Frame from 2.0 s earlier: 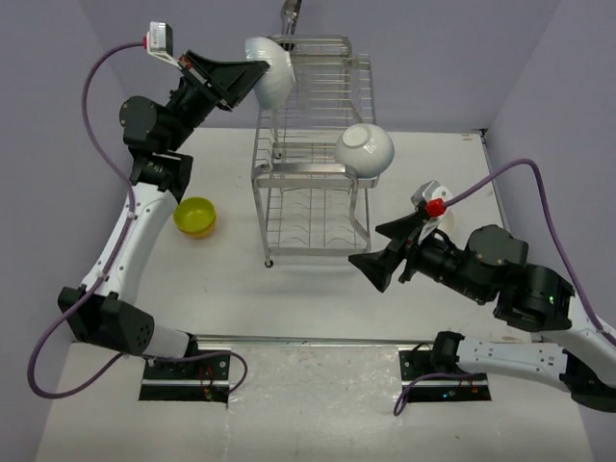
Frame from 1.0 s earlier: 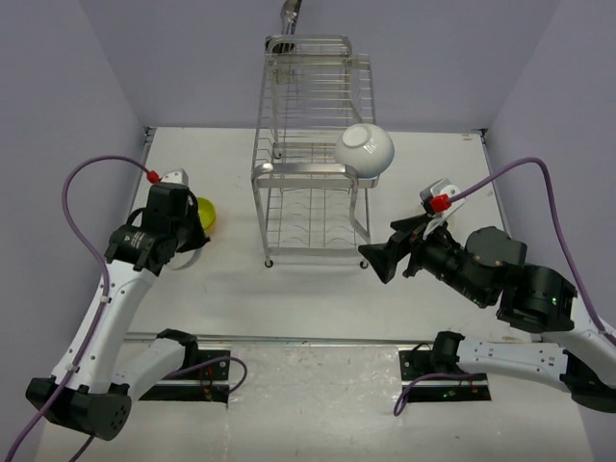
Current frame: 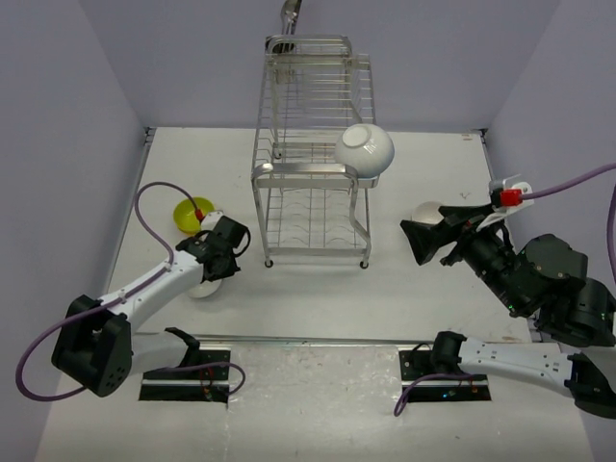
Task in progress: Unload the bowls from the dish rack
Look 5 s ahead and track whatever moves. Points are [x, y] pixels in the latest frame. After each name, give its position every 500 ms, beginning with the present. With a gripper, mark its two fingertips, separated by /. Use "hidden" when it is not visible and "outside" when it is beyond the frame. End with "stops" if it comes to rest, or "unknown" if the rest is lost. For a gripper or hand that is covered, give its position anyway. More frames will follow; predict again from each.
robot's left gripper: [223, 271]/[224, 270] [215, 268]/[238, 263] [183, 212]/[221, 198] [132, 196]/[166, 174] [148, 198]/[182, 182] [153, 198]/[187, 183] stops
robot's right gripper: [403, 219]/[439, 205] [408, 194]/[448, 189] [425, 174]/[459, 174] [422, 169]/[419, 175] [405, 161]/[394, 171] [402, 151]/[389, 162] [390, 144]/[379, 157] [390, 143]/[379, 153] [387, 150]/[376, 159] [386, 150]/[377, 157] [384, 140]/[377, 147]

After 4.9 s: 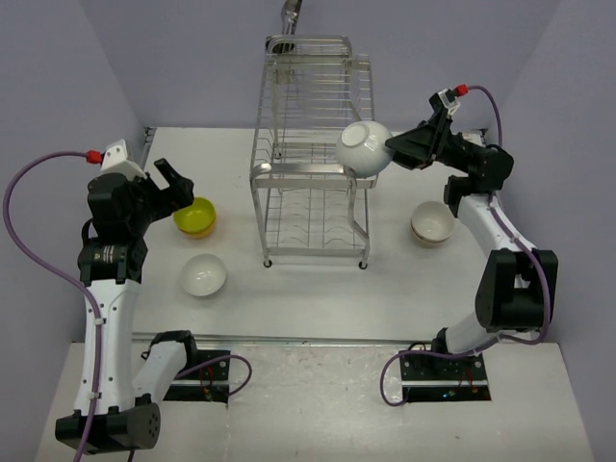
white textured bowl: [365, 148] [360, 147] [357, 144] [350, 139] [335, 120] [304, 127] hidden hidden [259, 251] [243, 247] [232, 248]
robot's left gripper: [156, 195]/[190, 182] [157, 195]/[191, 182] [157, 195]/[191, 182] [155, 193]/[190, 180] [146, 191]/[182, 176] [128, 160]/[169, 150] [201, 204]/[229, 220] [228, 246]/[249, 249] [219, 248]/[237, 247] [219, 249]/[225, 249] [215, 250]/[215, 250]
robot's right gripper: [386, 142]/[378, 149] [377, 138]/[371, 142] [371, 135]/[369, 138] [360, 128]/[358, 129] [355, 112]/[354, 113] [305, 138]/[305, 136] [285, 287]/[285, 285] [281, 299]/[281, 297] [250, 282]/[250, 280] [241, 277]/[241, 275] [233, 283]/[234, 265]

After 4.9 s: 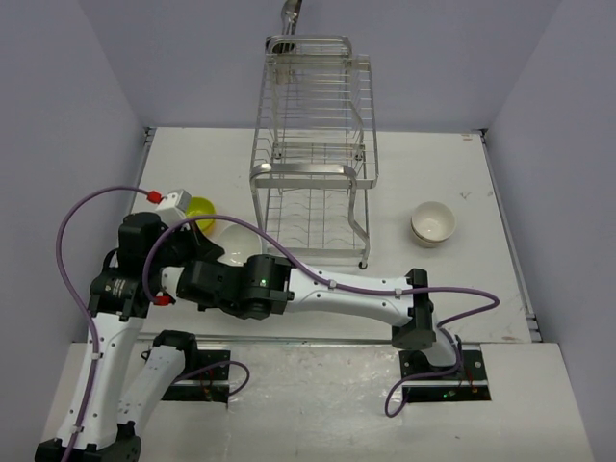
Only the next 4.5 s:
white textured bowl: [238, 248] [216, 249] [202, 253] [199, 262] [200, 268] stops
robot's left gripper: [221, 250]/[222, 250] [189, 256]/[190, 255] [185, 267]/[185, 266] [179, 279]/[179, 279] [183, 286]/[183, 286] [177, 291]/[189, 276] [162, 266]/[189, 239] [118, 211]/[159, 190] [106, 237]/[149, 218] [119, 246]/[160, 230]
robot's right gripper: [233, 276]/[234, 274] [248, 286]/[255, 255] [320, 264]/[347, 232] [346, 269]/[372, 238] [361, 267]/[386, 236] [360, 273]/[383, 240] [368, 263]/[396, 234] [425, 216]/[468, 213] [484, 246]/[525, 252] [462, 239]/[505, 246]

